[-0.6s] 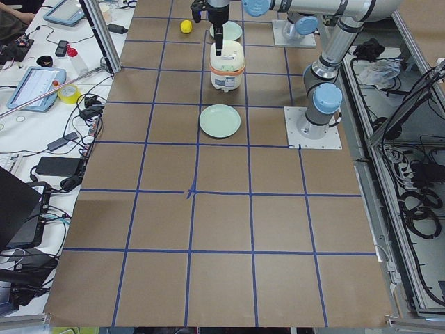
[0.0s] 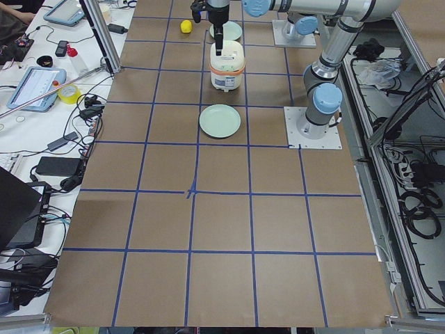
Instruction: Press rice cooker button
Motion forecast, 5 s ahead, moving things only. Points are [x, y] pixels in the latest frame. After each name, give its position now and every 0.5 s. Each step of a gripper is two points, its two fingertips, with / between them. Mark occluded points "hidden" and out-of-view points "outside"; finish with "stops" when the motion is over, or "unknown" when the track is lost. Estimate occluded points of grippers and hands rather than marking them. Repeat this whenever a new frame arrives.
right gripper: outside outside outside outside outside [224, 19]/[224, 18] [225, 29]/[225, 27] [226, 38]/[226, 37] [226, 42]/[226, 40] [226, 43]/[226, 41] [225, 29]/[225, 28]

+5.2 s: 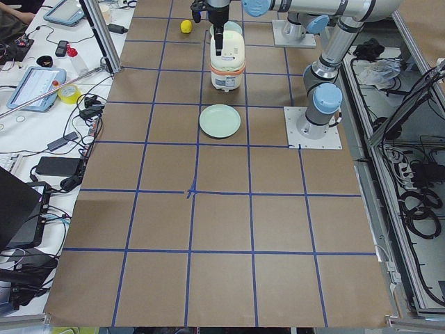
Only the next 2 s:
right gripper: [225, 23]/[225, 22] [223, 13]/[223, 12] outside outside outside

